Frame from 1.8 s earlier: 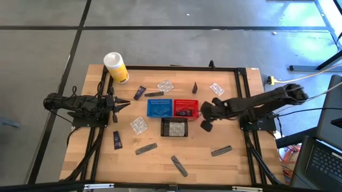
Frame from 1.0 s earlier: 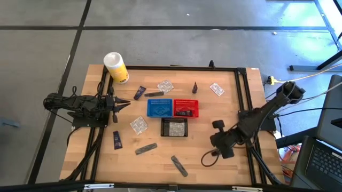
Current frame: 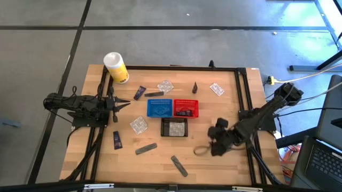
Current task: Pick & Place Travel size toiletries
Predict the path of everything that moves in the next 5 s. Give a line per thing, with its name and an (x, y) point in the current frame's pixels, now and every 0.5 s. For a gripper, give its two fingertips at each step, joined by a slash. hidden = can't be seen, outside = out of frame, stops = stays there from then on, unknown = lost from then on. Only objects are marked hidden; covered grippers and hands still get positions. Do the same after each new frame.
robot's left gripper: (130, 102)/(130, 103) (130, 101)/(130, 103) (128, 97)/(128, 98) (129, 101)/(128, 103) (139, 115)/(138, 119) (139, 129)/(139, 132) (141, 134)/(140, 139) (146, 143)/(144, 149) (147, 144)/(147, 150) (146, 149)/(145, 157) (137, 154)/(138, 160)
robot's right gripper: (209, 141)/(211, 131) (208, 133)/(209, 126) (210, 145)/(210, 141) (211, 126)/(211, 126) (218, 105)/(218, 105) (232, 92)/(232, 92) (238, 91)/(238, 91) stops

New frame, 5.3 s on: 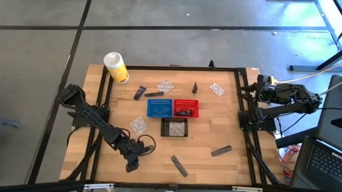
robot's left gripper: (138, 161)/(138, 167) (147, 150)/(147, 160) (149, 142)/(150, 152) (150, 144)/(151, 153) (150, 145)/(150, 153) (150, 146)/(150, 152) (150, 147)/(150, 152) (150, 148)/(150, 153) (152, 141)/(152, 146) (152, 143)/(152, 146) (151, 146)/(151, 146)

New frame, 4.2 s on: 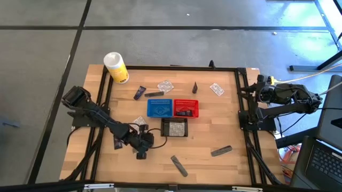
robot's left gripper: (152, 142)/(152, 146) (152, 144)/(152, 145) (150, 150)/(150, 151) (151, 145)/(150, 153) (151, 144)/(150, 155) (150, 145)/(149, 153) (150, 146)/(149, 150) (150, 146)/(150, 150) (150, 146)/(150, 149) (152, 136)/(152, 138) (153, 136)/(153, 136)

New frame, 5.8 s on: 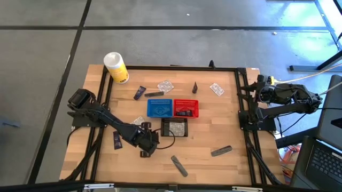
gray wrapped comb: hidden hidden hidden hidden (142, 139) hidden (143, 135) (145, 131) (149, 122) (153, 113) (156, 112)
robot's left gripper: (153, 137)/(153, 144) (153, 140)/(153, 147) (152, 140)/(152, 146) (152, 137)/(152, 141) (151, 135)/(151, 135) (151, 136)/(151, 136) (153, 134)/(153, 134) (155, 126)/(155, 126) (156, 118)/(156, 118) (160, 109)/(160, 109) (159, 101)/(159, 101)

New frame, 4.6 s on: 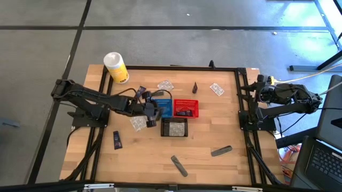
robot's left gripper: (160, 107)/(160, 107) (158, 101)/(158, 101) (158, 102)/(158, 102) (159, 101)/(160, 105) (160, 101)/(161, 107) (165, 106)/(165, 111) (164, 113)/(165, 117) (164, 118)/(164, 122) (166, 118)/(166, 122) (162, 119)/(162, 123) (148, 101)/(149, 106)

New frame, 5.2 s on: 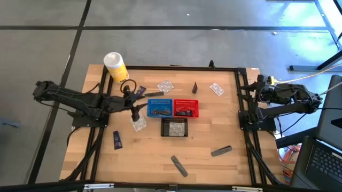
robot's left gripper: (145, 96)/(147, 103) (143, 85)/(148, 91) (150, 80)/(155, 86) (156, 74)/(161, 79) (159, 76)/(163, 82) (163, 85)/(165, 91) (163, 95)/(165, 102) (154, 98)/(156, 105) (146, 102)/(146, 110) stops
robot's right gripper: (237, 94)/(239, 88) (237, 95)/(239, 88) (237, 94)/(239, 88) (237, 94)/(238, 89) (237, 94)/(238, 88) (237, 94)/(239, 88) (237, 95)/(239, 88) (238, 89)/(241, 83) (234, 82)/(236, 78) (223, 76)/(228, 73) (211, 76)/(214, 74)

